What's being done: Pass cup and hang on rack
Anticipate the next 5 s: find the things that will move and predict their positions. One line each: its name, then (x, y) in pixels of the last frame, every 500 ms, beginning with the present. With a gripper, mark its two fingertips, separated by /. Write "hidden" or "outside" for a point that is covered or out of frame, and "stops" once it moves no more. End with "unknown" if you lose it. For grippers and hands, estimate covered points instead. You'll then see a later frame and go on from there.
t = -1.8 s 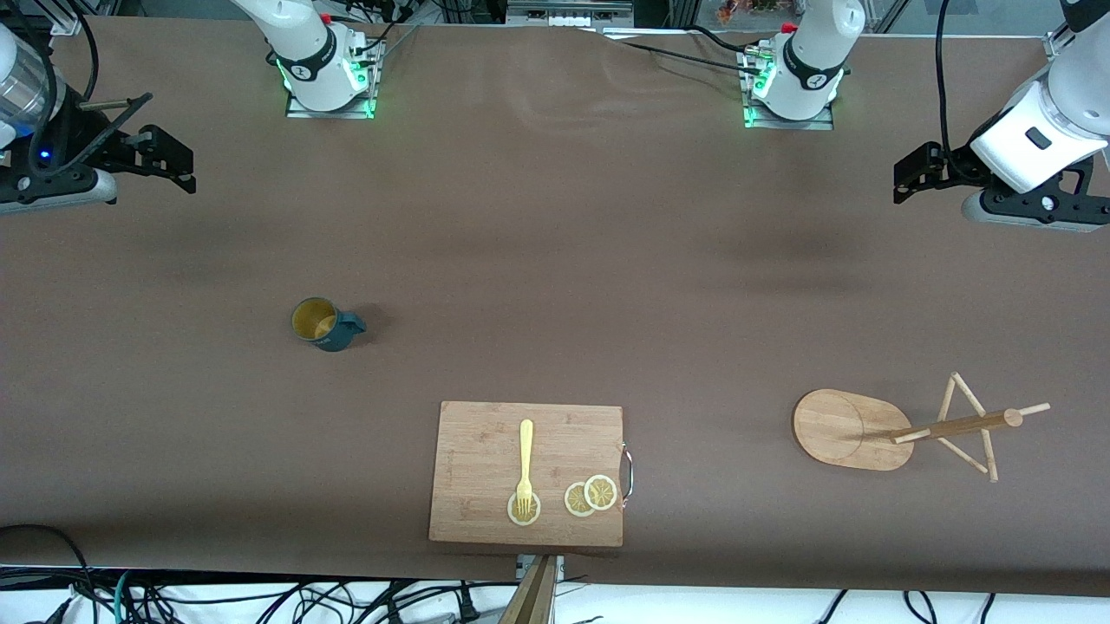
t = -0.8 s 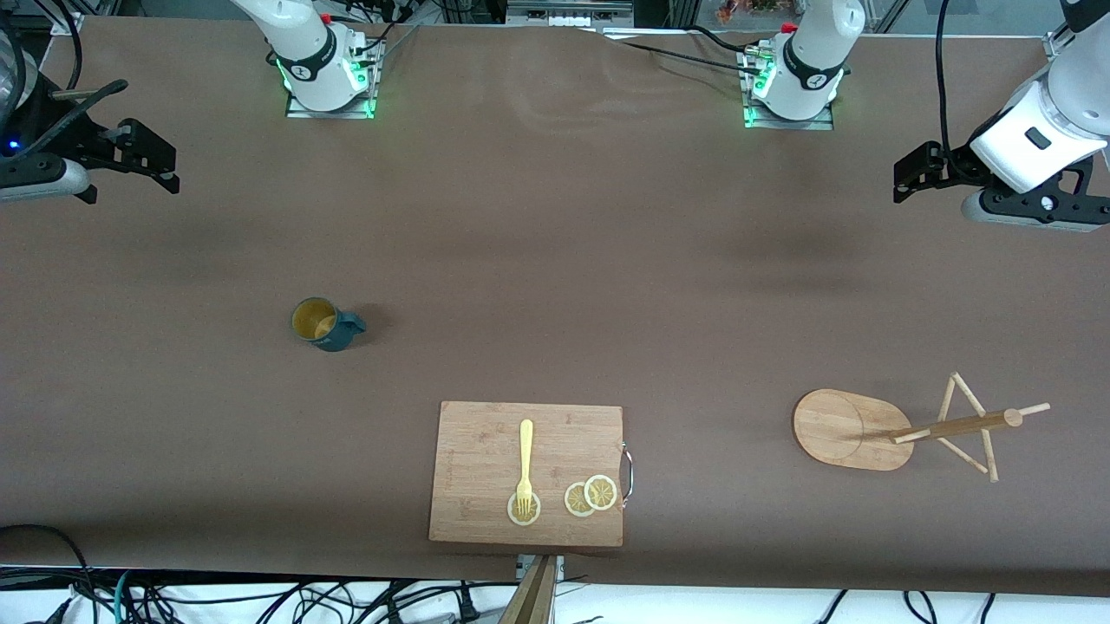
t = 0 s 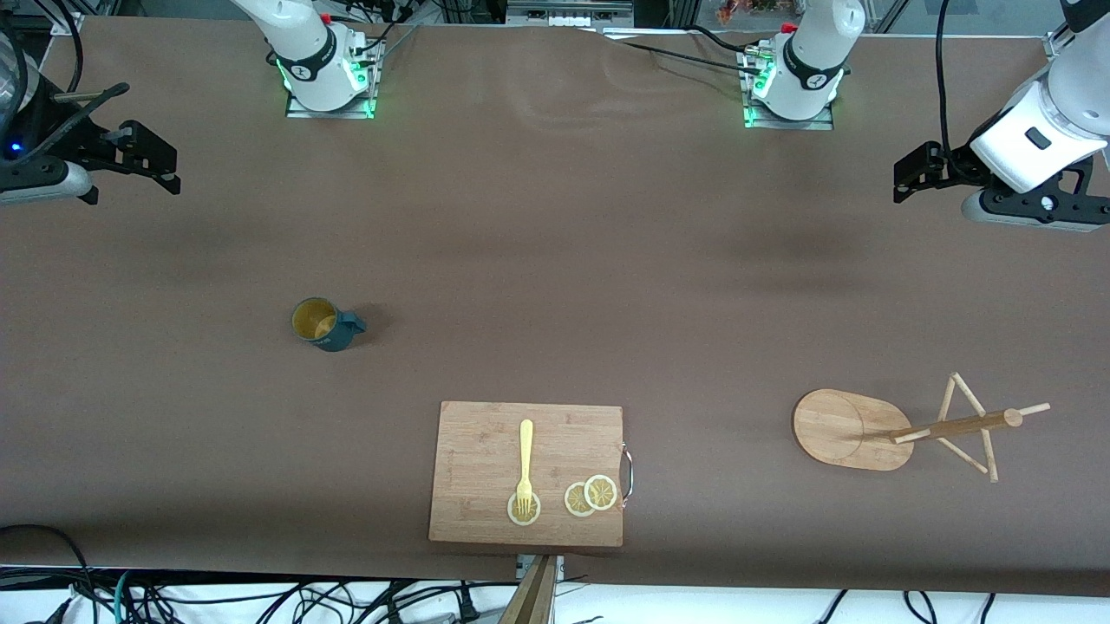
teal mug with yellow interior: (324, 324) (324, 324) (324, 324) (324, 324) (324, 324) (324, 324) (324, 324) (324, 324) (385, 321) (476, 316) (572, 288)
robot's right gripper: (100, 198)/(175, 189) (103, 201)/(177, 192) (128, 229)/(198, 220) (184, 264)/(242, 254) (241, 290)/(291, 282) (258, 306)/(305, 298) (274, 322)/(317, 314) (295, 322)/(309, 320) (323, 323)/(325, 322) (434, 311)/(436, 311) (556, 282)/(558, 283)

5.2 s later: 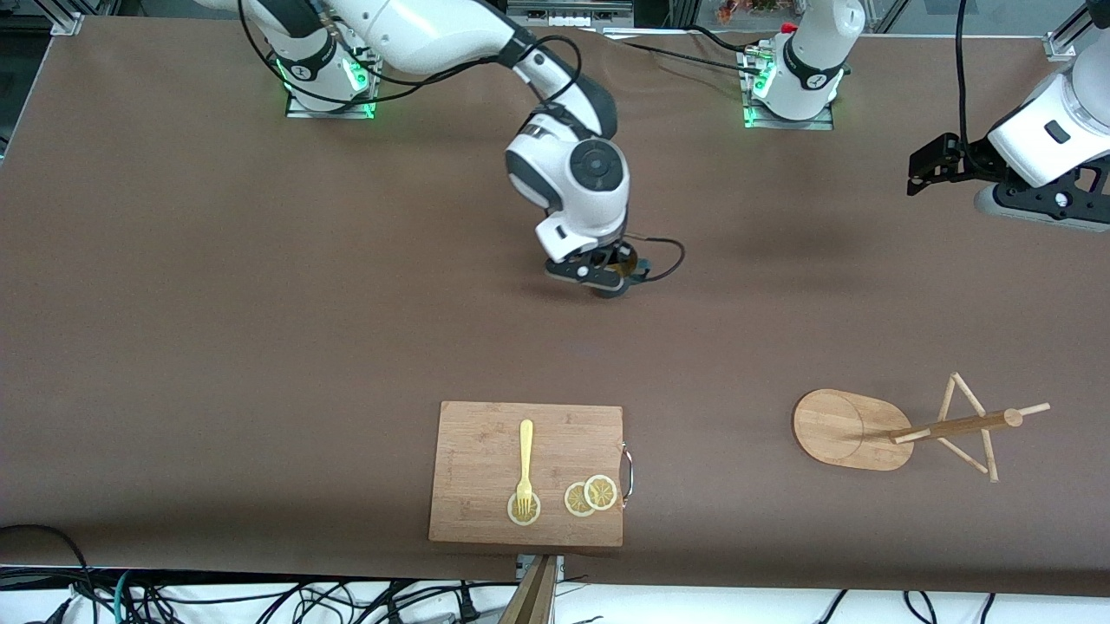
teal mug with yellow interior: (614, 270) (631, 257) (634, 255) (635, 255) (635, 255) (635, 255) (635, 255) (635, 255) (635, 255) (635, 256) (644, 270)
robot's left gripper: (912, 188)/(981, 200) (912, 190)/(980, 201) (898, 185)/(963, 202) (877, 177)/(920, 217) (813, 212)/(831, 262) (741, 234)/(747, 284) (679, 242)/(684, 287) (662, 241)/(668, 284) (653, 242)/(658, 277) (651, 254)/(652, 264) (660, 264)/(662, 274)
robot's right gripper: (591, 262)/(593, 263) (609, 246)/(614, 247) (600, 247)/(624, 251) (531, 267)/(567, 276) (277, 284)/(339, 298) (136, 236)/(202, 241) (129, 212)/(198, 216) (123, 219)/(192, 224) (127, 219)/(194, 224) (130, 218)/(196, 222) (137, 217)/(204, 220)

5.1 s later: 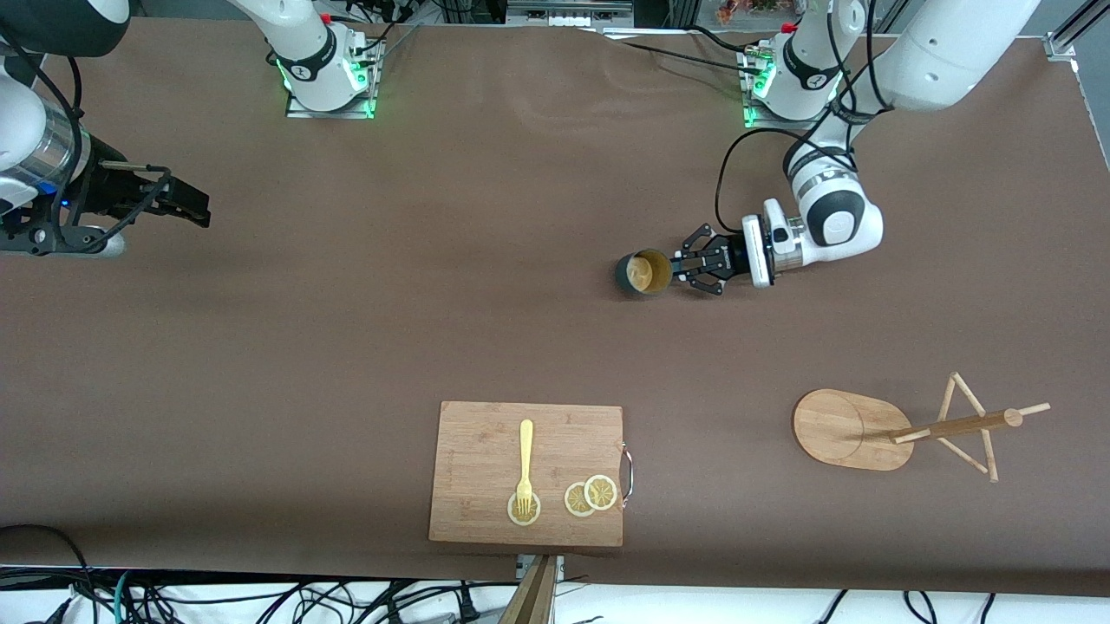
teal mug with yellow interior: (645, 272) (743, 287) (813, 278) (876, 286) (915, 314) (939, 342) (960, 369) (960, 373) (959, 376) (954, 380) (948, 385)
robot's left gripper: (663, 266)/(665, 277) (758, 276)/(760, 286) (834, 263)/(834, 273) (898, 266)/(895, 273) (936, 290)/(929, 293) (968, 325)/(958, 327) (982, 345)/(970, 346) (972, 351)/(960, 351) (976, 353)/(963, 353) (989, 353)/(962, 353) (1025, 334)/(976, 338)

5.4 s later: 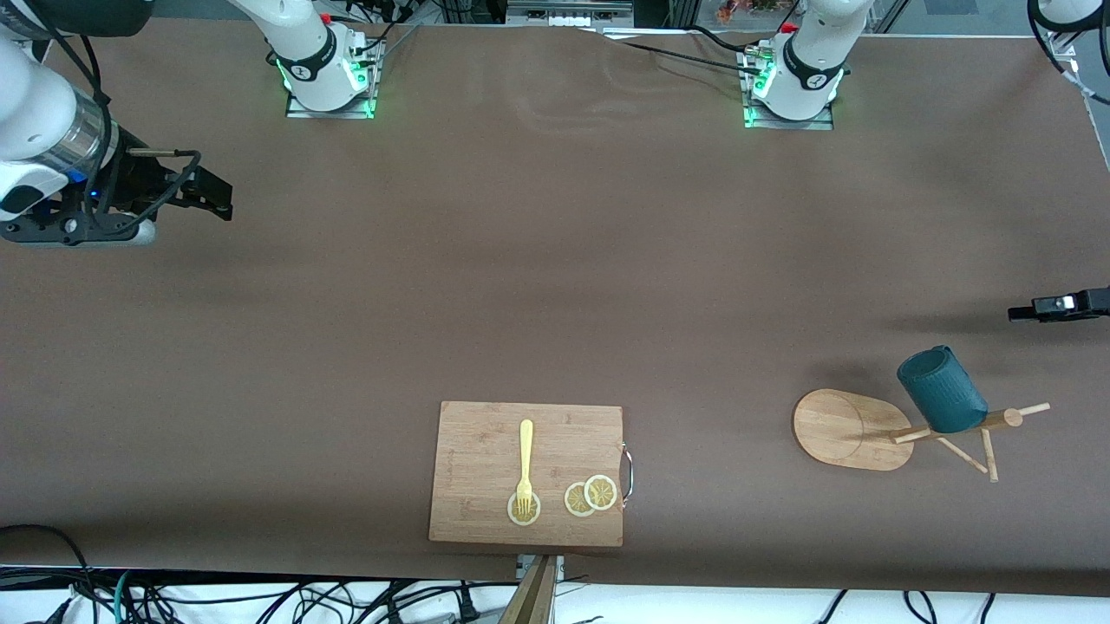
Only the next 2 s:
robot's left gripper: (1032, 306)/(1009, 314) (996, 290)/(1028, 304) (940, 288)/(1008, 302) (910, 278)/(983, 295) (925, 278)/(1000, 293)

